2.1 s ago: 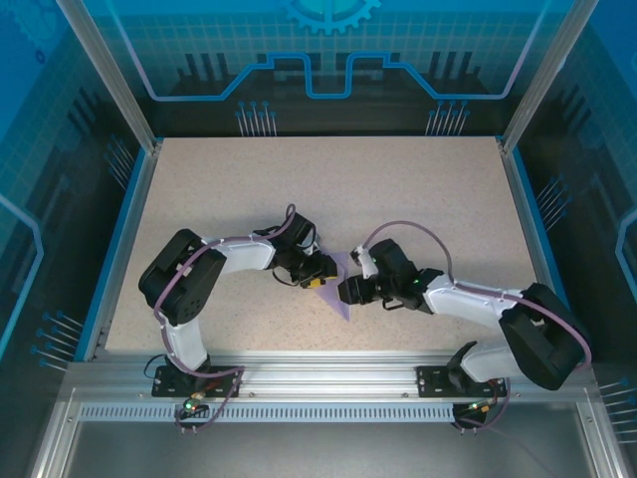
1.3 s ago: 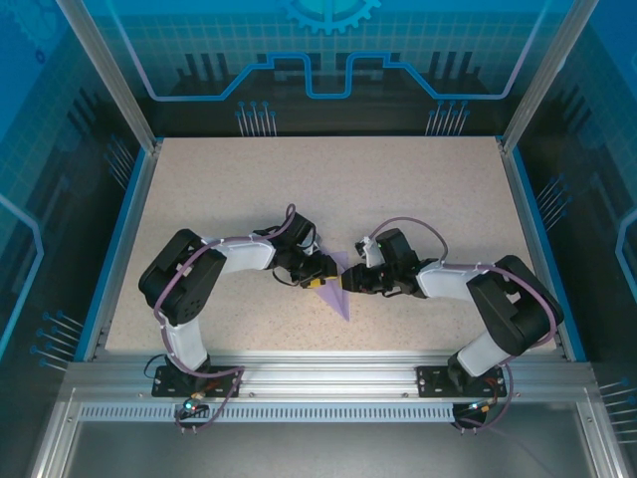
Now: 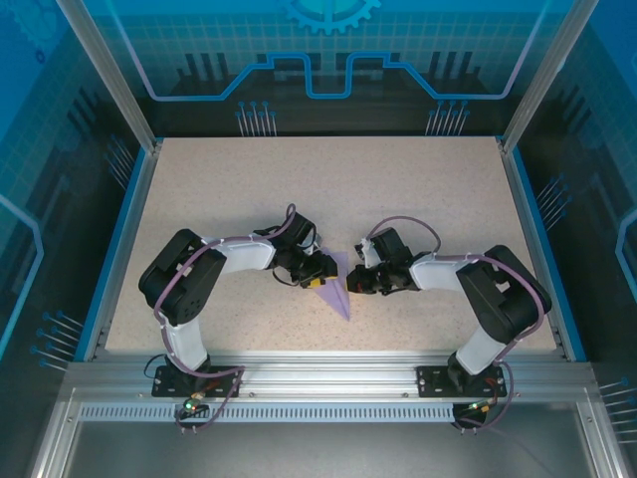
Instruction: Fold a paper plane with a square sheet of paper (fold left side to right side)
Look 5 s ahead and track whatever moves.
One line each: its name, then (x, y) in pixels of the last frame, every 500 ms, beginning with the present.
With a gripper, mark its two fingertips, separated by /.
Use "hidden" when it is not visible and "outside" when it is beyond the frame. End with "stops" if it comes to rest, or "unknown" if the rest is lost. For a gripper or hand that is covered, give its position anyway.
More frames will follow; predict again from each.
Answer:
robot's left gripper: (323, 283)/(335, 278) (318, 277)/(330, 273) (338, 272)/(340, 271) (335, 278)/(337, 277) stops
robot's right gripper: (347, 286)/(347, 286) (347, 286)/(347, 286) (347, 287)/(347, 287) (347, 287)/(347, 287) (347, 286)/(351, 286) (339, 289)/(341, 289) (334, 301)/(336, 301) (337, 307)/(339, 307) (340, 309)/(342, 309) (345, 315)/(347, 314) (348, 319)/(350, 319)

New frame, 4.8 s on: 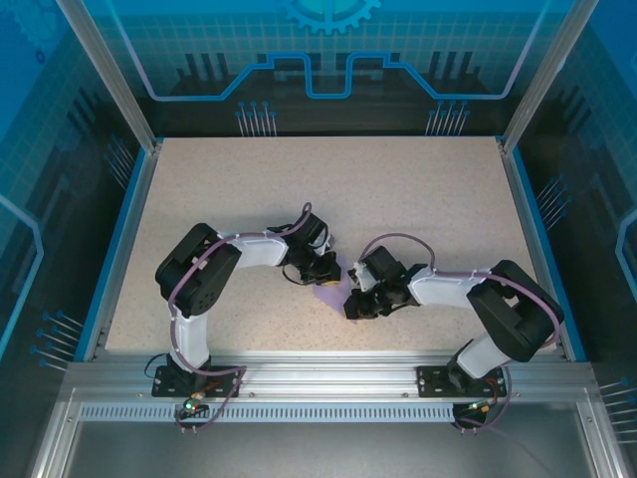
robot's left gripper: (336, 282)/(338, 282) (337, 282)/(339, 282) (338, 282)/(339, 282) (338, 283)/(339, 282) (337, 283)/(339, 282) (334, 277)/(338, 276) (343, 293)/(345, 293) (343, 299)/(345, 299) (342, 298)/(344, 298) (337, 293)/(339, 293) (322, 277)/(323, 277)
robot's right gripper: (346, 316)/(348, 316) (350, 321)/(352, 321) (358, 328)/(359, 328) (350, 309)/(351, 309) stops

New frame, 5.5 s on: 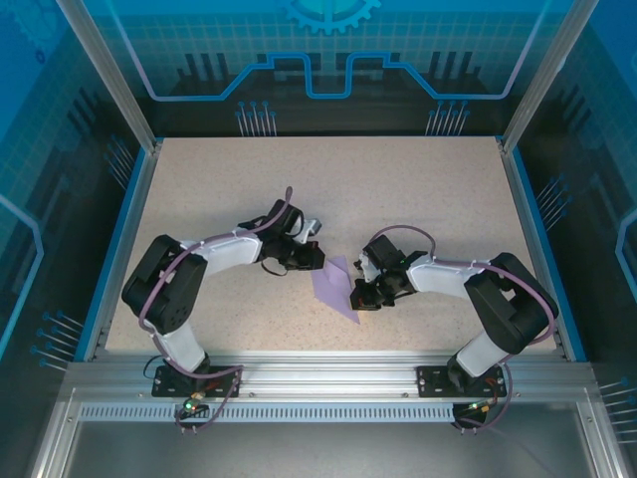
robot's left gripper: (322, 266)/(324, 266) (332, 282)/(334, 282) (330, 279)/(332, 279) (322, 269)/(323, 269) (316, 262)/(317, 262) (302, 250)/(306, 250) (290, 262)/(302, 258) (305, 281)/(317, 275) (310, 284)/(324, 277) (312, 282)/(326, 275) (318, 277)/(333, 270)
robot's right gripper: (354, 309)/(354, 309) (354, 308)/(354, 308) (354, 309)/(354, 309) (354, 309)/(354, 309) (354, 309)/(354, 309) (347, 310)/(347, 310) (344, 302)/(353, 302) (344, 280)/(359, 277) (339, 278)/(350, 277) (341, 273)/(342, 273) (347, 273)/(348, 273)

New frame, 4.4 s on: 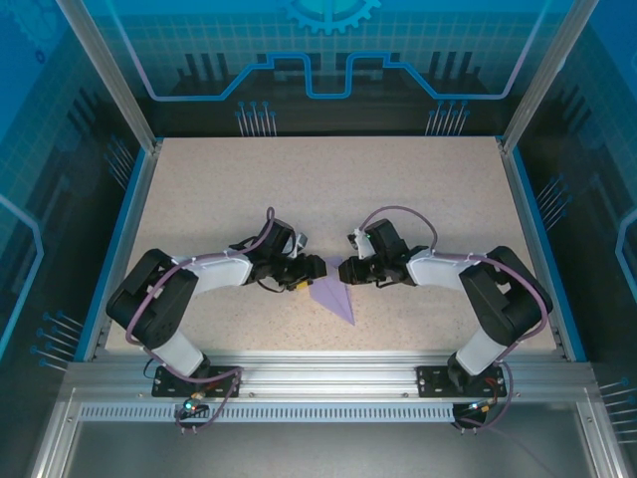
purple folded paper: (330, 284) (331, 284) (331, 285) (335, 261) (338, 229) (342, 223) (345, 224) (349, 229) (360, 228) (344, 240) (341, 263)
robot's left gripper: (312, 282)/(326, 275) (316, 280)/(331, 273) (329, 268)/(334, 266) (335, 247)/(335, 247) (334, 205)/(334, 205) (339, 199)/(339, 199) (340, 204)/(340, 204) (325, 213)/(338, 210) (265, 220)/(294, 221) (236, 226)/(269, 224) (234, 227)/(267, 225)
robot's right gripper: (339, 275)/(342, 275) (347, 273)/(348, 273) (346, 274)/(350, 274) (365, 256)/(385, 258) (370, 263)/(380, 266) (353, 265)/(357, 269) (356, 246)/(358, 247) (361, 244)/(363, 244) (372, 246)/(373, 245) (367, 248)/(368, 248) (350, 270)/(350, 269)

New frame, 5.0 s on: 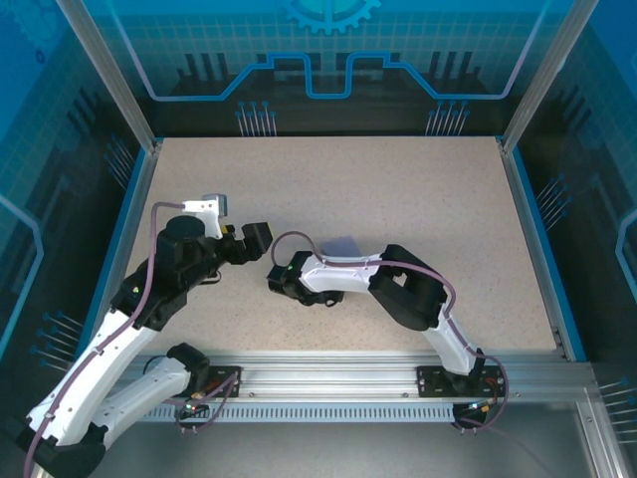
purple folded paper: (341, 263) (343, 271) (344, 270) (345, 270) (345, 270) (342, 272) (341, 281) (343, 280) stops
robot's left gripper: (234, 227)/(267, 225) (238, 230)/(271, 225) (270, 249)/(294, 237) (309, 268)/(329, 260) (328, 262)/(336, 259) (332, 259)/(332, 259) (330, 268)/(331, 268) (332, 266)/(332, 266) (331, 268)/(332, 268) (319, 265)/(331, 267) (329, 295)/(345, 308)
robot's right gripper: (350, 271)/(350, 270) (340, 292)/(347, 277) (353, 287)/(373, 272) (365, 272)/(396, 263) (367, 269)/(396, 264) (360, 267)/(383, 265) (350, 262)/(364, 261) (345, 262)/(354, 260) (349, 265)/(354, 264) (356, 265)/(356, 265) (359, 261)/(359, 261)

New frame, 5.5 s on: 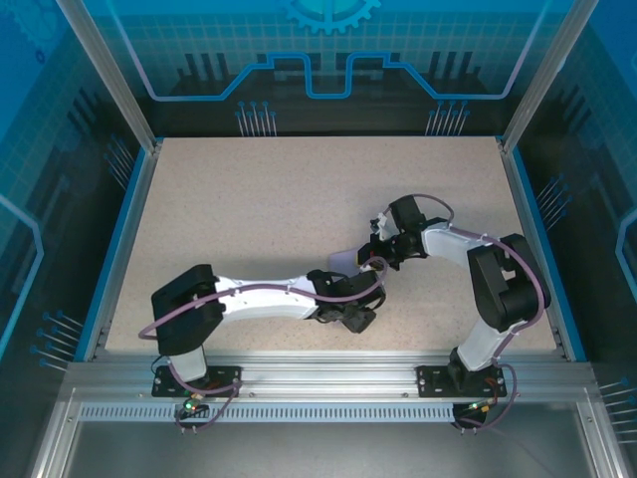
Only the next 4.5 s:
robot's left gripper: (346, 301)/(363, 317) (341, 299)/(354, 311) (338, 302)/(346, 309) (342, 305)/(344, 307) (345, 303)/(346, 304) (349, 302)/(350, 302) (352, 301)/(353, 301) (351, 298)/(352, 298) stops
robot's right gripper: (357, 264)/(357, 264) (356, 267)/(356, 267) (356, 267)/(356, 267) (355, 265)/(357, 266) (380, 246)/(396, 253) (383, 267)/(400, 272) (369, 277)/(385, 281) (358, 281)/(371, 285) (354, 276)/(365, 280) (350, 272)/(360, 276)

